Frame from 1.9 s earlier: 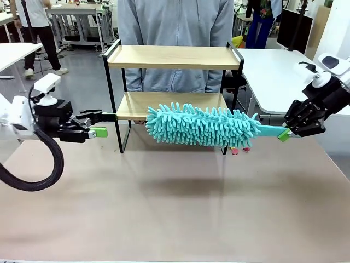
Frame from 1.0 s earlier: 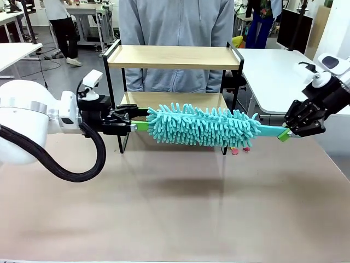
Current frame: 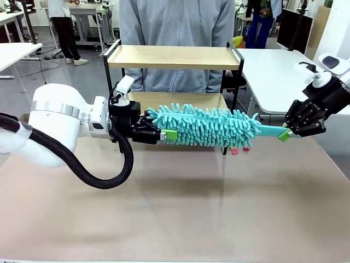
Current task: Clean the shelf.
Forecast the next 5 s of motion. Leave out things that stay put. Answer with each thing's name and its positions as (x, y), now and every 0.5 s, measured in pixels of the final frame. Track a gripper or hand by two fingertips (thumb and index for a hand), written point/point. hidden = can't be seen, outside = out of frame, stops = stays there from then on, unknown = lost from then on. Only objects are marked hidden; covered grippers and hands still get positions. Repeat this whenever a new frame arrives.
turquoise microfiber duster: (217, 127) (218, 128) (218, 129) (218, 130) (220, 131) (221, 133) (218, 120) (215, 107) (192, 59) (127, 25) (42, 16)
robot's left gripper: (179, 136)/(182, 122) (184, 134)/(186, 125) (185, 130)/(185, 127) (184, 132)/(185, 129) (184, 131)/(184, 128) (184, 132)/(184, 129) (184, 132)/(185, 129) (183, 128)/(183, 125) (163, 64)/(163, 62) (93, 12)/(90, 11) outside
robot's right gripper: (278, 137)/(279, 139) (279, 137)/(280, 139) (278, 138)/(280, 140) (278, 138)/(280, 141) (278, 130)/(288, 144) (303, 102)/(313, 116) outside (341, 79)/(349, 89) stops

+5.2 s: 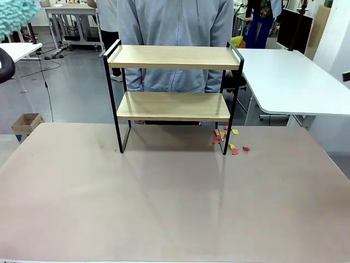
turquoise microfiber duster: (8, 12) (16, 45) (26, 75) (29, 77) (31, 78) (31, 78) (32, 78) (33, 79) (35, 80) (37, 80) (42, 80)
human hand: outside outside outside outside outside (98, 102)/(102, 111) (53, 63)/(64, 77) (58, 64)/(67, 76) (62, 65)/(69, 75) (64, 64)/(71, 74) (69, 64)/(76, 74)
robot's left gripper: outside outside (12, 79)/(8, 80) (23, 82)/(19, 82) (20, 83)/(15, 84) (20, 83)/(16, 84) (20, 83)/(16, 84) (21, 83)/(15, 84) (27, 84)/(5, 88) (5, 55)/outside outside

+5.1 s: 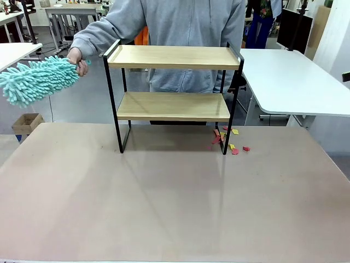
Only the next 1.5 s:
human hand: (71, 64)/(77, 73) (95, 71)/(102, 78) (120, 78)/(126, 82) (135, 83)/(141, 85)

